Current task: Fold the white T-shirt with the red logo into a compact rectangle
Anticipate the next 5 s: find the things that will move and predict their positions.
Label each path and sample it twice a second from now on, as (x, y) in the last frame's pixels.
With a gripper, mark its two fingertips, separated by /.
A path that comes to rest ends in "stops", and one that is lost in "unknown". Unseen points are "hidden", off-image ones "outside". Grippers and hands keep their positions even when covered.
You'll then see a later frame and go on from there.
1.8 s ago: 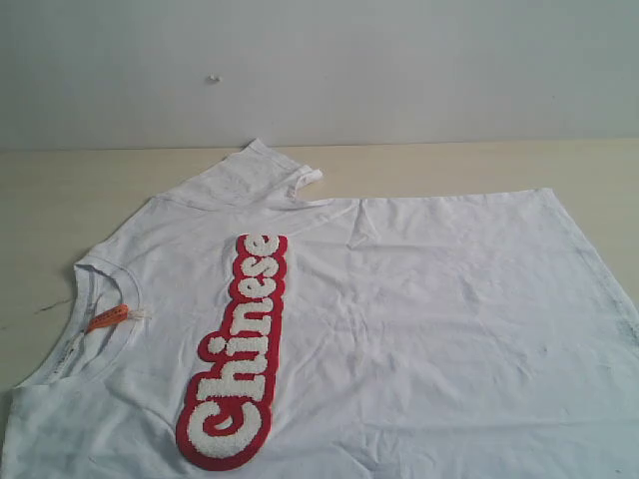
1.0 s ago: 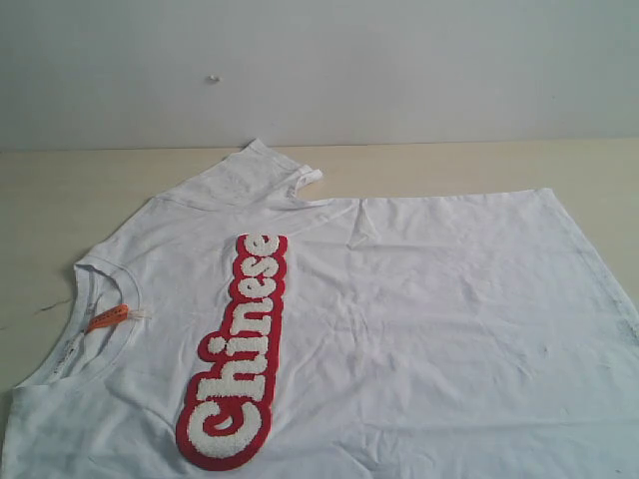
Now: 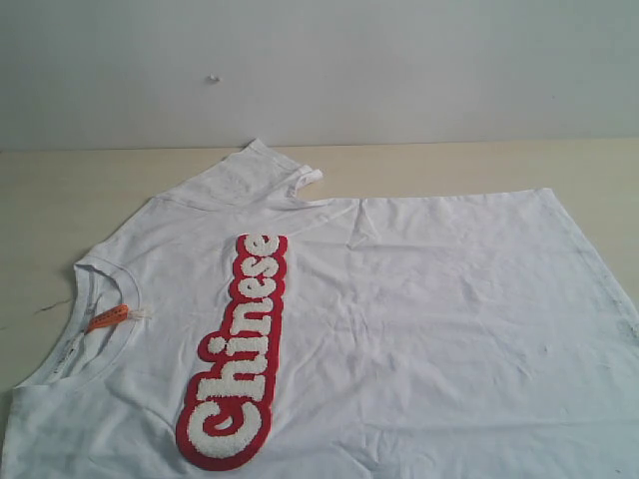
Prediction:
robot's left gripper: outside outside outside outside outside outside outside (41, 381)/(41, 382) (41, 365)/(37, 409) (51, 303)/(47, 434) (56, 290)/(46, 422)
robot's right gripper: outside outside outside outside outside outside (637, 144)/(637, 144) (547, 289)/(547, 288) (538, 364)/(538, 363) (558, 431)/(528, 294) (540, 396)/(518, 263)

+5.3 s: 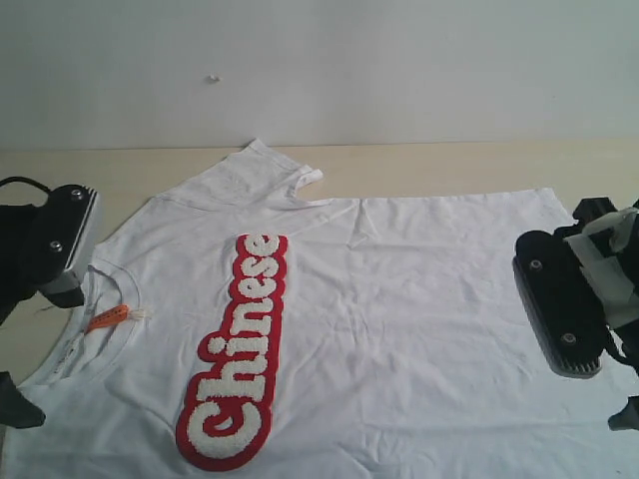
robot's left gripper: (75, 309)/(34, 427) (120, 283)/(81, 371) (123, 284)/(94, 360) (133, 300)/(105, 373) (133, 300)/(105, 373) (134, 300)/(111, 372) (136, 299)/(115, 371) (136, 303)/(121, 372) (136, 307)/(135, 350) (115, 315)/(114, 317) (116, 319)/(116, 321)
robot's right gripper: (615, 422)/(563, 298) (605, 373)/(565, 276) (593, 377)/(559, 289) (585, 375)/(554, 289) (612, 374)/(586, 296) (603, 376)/(583, 303) (599, 356)/(592, 319) (596, 337)/(595, 334) stops

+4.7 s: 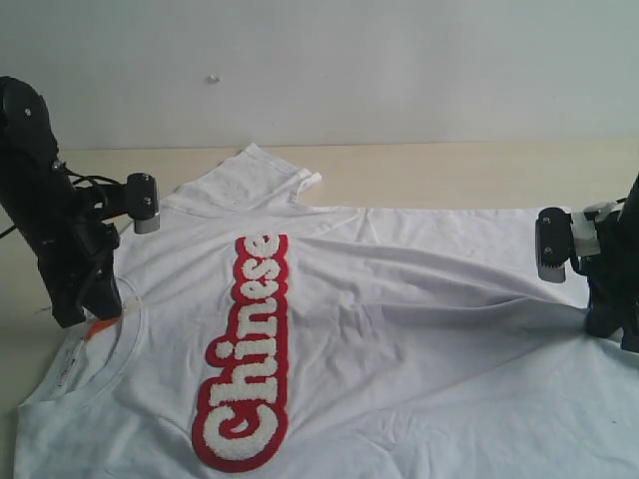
white T-shirt with red logo: (338, 338) (338, 338) (338, 338) (338, 338) (338, 338) (338, 338) (339, 338) (341, 336) (336, 326) (308, 295) (290, 277)
robot's left gripper: (115, 316)/(114, 317) (121, 320)/(121, 321) (117, 323)/(117, 325) (87, 316)/(82, 359) (84, 315)/(67, 389) (111, 290)/(97, 360) (118, 305)/(100, 379) (117, 339)/(112, 360) (116, 314)/(115, 315) (71, 181)/(71, 183) outside
robot's right gripper: (595, 337)/(595, 334) (594, 337)/(593, 334) (594, 337)/(593, 334) (594, 336)/(593, 334) (592, 334)/(592, 332) (591, 333)/(591, 331) (591, 333)/(591, 331) (591, 333)/(591, 331) (594, 311)/(594, 309) (626, 219)/(627, 216) outside

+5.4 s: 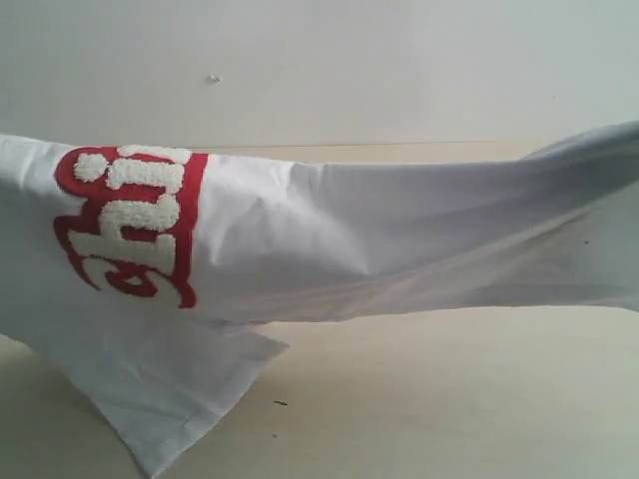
white T-shirt with red logo: (275, 262) (288, 306) (301, 349) (306, 376) (294, 352) (294, 347) (294, 347) (291, 346) (281, 341) stops
robot's left gripper: outside outside outside outside (47, 252)/(60, 269) (18, 224)/(53, 245) outside outside outside outside/(46, 477) outside
robot's right gripper: outside outside outside (586, 290)/(587, 286) (549, 259)/(554, 255) (527, 265)/(583, 209) (536, 208)/(570, 189) (539, 273)/(540, 273) (522, 266)/(522, 265) (507, 201)/(507, 201) (508, 185)/(509, 185)

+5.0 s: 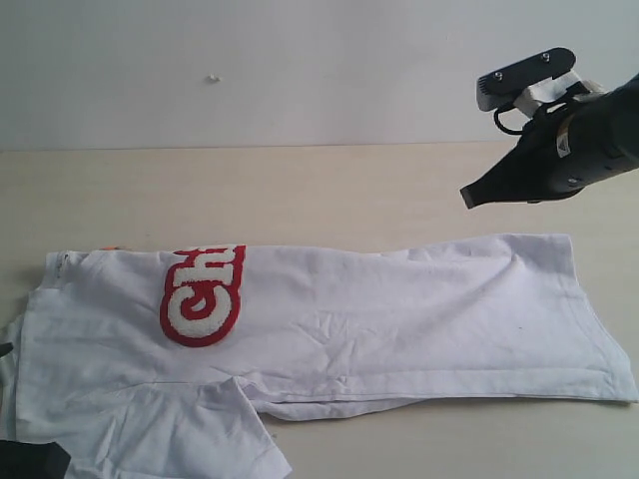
white T-shirt with red logo: (281, 339) (282, 339) (300, 339) (326, 329) (326, 329) (326, 329) (326, 329) (326, 329) (326, 329) (329, 324) (324, 311)
robot's left gripper: outside outside (178, 465)/(180, 463) (187, 315)/(208, 293) (197, 322)/(205, 314) (184, 365)/(184, 365) (248, 360)/(248, 359) (250, 289)/(251, 289) (241, 312)/(242, 312) (183, 361)/(184, 361) (159, 315)/(160, 315)
robot's right gripper: (508, 185)/(509, 185) (513, 189)/(514, 188) (522, 199)/(523, 199) (516, 221)/(516, 221) (508, 224)/(508, 224) (508, 225)/(508, 225) (508, 225)/(508, 224) (508, 225)/(508, 225) (511, 233)/(512, 233) stops

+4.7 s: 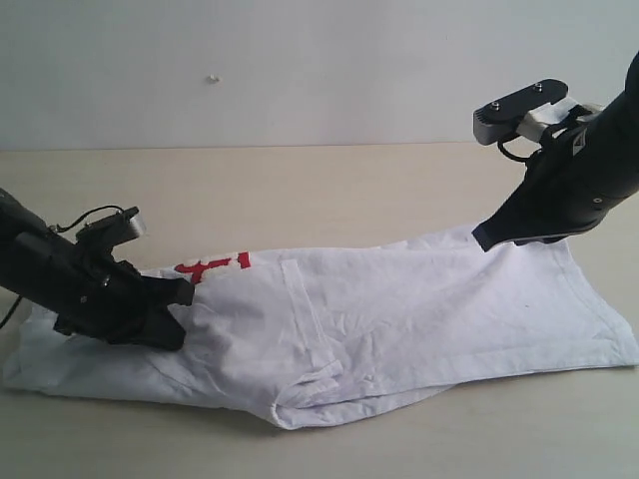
white T-shirt with red logo: (332, 319) (318, 305) (318, 305) (318, 305) (321, 305) (324, 304) (251, 295) (299, 283) (337, 301) (342, 304) (344, 305)
robot's left gripper: (178, 348)/(179, 347) (155, 277)/(171, 277) (2, 246)/(38, 215) outside/(42, 258) (36, 317)/(74, 286) (101, 315)/(107, 311) (8, 213)/(13, 206) (203, 145)/(208, 139) (358, 241)/(378, 233) (333, 240)/(363, 230) (313, 297)/(333, 295)
robot's right gripper: (513, 237)/(513, 237) (512, 235)/(513, 235) (507, 239)/(507, 239) (504, 241)/(504, 241) (504, 243)/(505, 243) (504, 243)/(505, 243) (503, 242)/(503, 242) (494, 238)/(495, 238) (493, 236)/(493, 236) (492, 232)/(492, 232) (437, 251)/(438, 251)

